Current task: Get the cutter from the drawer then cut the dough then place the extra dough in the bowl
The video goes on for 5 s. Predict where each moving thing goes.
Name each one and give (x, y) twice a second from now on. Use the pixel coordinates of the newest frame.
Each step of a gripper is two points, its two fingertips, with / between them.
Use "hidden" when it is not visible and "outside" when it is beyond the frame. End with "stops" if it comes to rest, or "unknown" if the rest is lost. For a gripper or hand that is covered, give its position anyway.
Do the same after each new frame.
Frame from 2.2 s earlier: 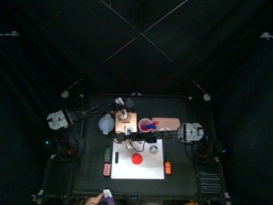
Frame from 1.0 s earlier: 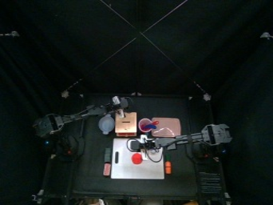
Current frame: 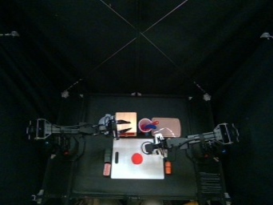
round metal cutter: (154, 149) (154, 149) (148, 153) (140, 158) (137, 158) stops
left gripper: (131, 122)/(132, 128) (131, 123)/(132, 128) (131, 125)/(131, 128) (131, 127)/(131, 128) (129, 128)/(129, 128) (128, 128)/(128, 129) (128, 128)/(128, 129) (128, 128)/(128, 129) (129, 130)/(129, 132) (130, 135)/(130, 138) (130, 139)/(130, 144)
right gripper: (152, 145)/(154, 153) (153, 146)/(154, 152) (147, 150)/(148, 156) (140, 155)/(141, 161) (137, 154)/(138, 160) (136, 154)/(138, 160) (136, 154)/(138, 160) (136, 154)/(138, 161) (137, 153)/(138, 160) (138, 151)/(140, 158) (140, 150)/(142, 156)

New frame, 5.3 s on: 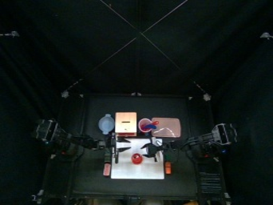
left gripper: (131, 142)/(131, 148) (133, 151)/(133, 158) (133, 155)/(133, 161) (135, 154)/(135, 160) (135, 155)/(136, 159) (135, 155)/(135, 159) stops
right gripper: (141, 149)/(142, 155) (140, 151)/(142, 158) (138, 152)/(140, 159) (138, 152)/(140, 159) (137, 152)/(140, 158) (138, 153)/(140, 158) (139, 154)/(140, 157) (138, 156)/(139, 158) stops

